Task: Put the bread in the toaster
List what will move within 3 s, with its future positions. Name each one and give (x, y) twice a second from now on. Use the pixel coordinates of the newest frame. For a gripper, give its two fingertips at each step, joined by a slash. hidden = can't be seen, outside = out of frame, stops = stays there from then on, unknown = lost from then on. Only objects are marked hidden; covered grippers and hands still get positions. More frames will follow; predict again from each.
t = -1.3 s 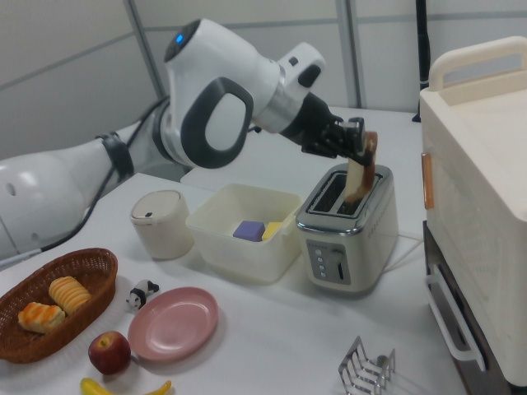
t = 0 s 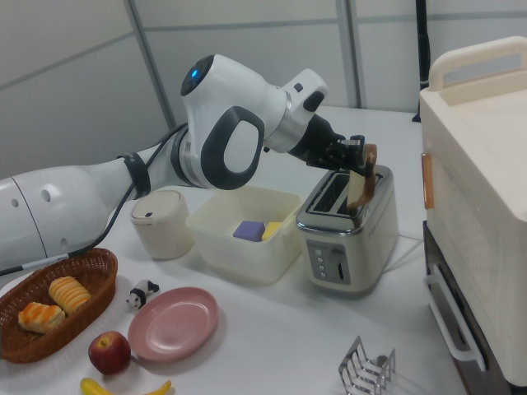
slice of bread: (362, 177) (361, 184) (361, 191) (360, 197) stops
gripper: (369, 170)/(367, 171) (358, 174)/(356, 174) (348, 178)/(346, 178) (348, 178)/(334, 181) (353, 168)/(323, 174) (335, 182)/(300, 186) (300, 213)/(264, 211)

